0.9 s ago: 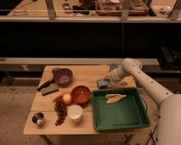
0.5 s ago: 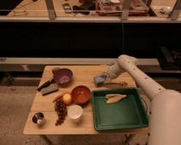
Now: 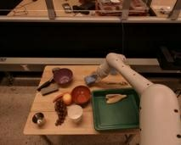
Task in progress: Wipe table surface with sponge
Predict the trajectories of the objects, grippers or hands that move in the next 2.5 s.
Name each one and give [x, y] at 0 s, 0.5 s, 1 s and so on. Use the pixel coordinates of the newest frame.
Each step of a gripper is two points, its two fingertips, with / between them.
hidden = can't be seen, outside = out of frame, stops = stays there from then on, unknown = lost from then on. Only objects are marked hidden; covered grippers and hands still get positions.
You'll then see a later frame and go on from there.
blue sponge: [91, 80] [90, 87] [95, 84] [100, 81] [95, 80] [93, 84]
robot's right gripper: [93, 78]/[93, 77] [93, 85]/[92, 85] [101, 86]/[101, 85] [105, 80]/[104, 79] [98, 77]/[97, 77] [95, 82]/[94, 81]

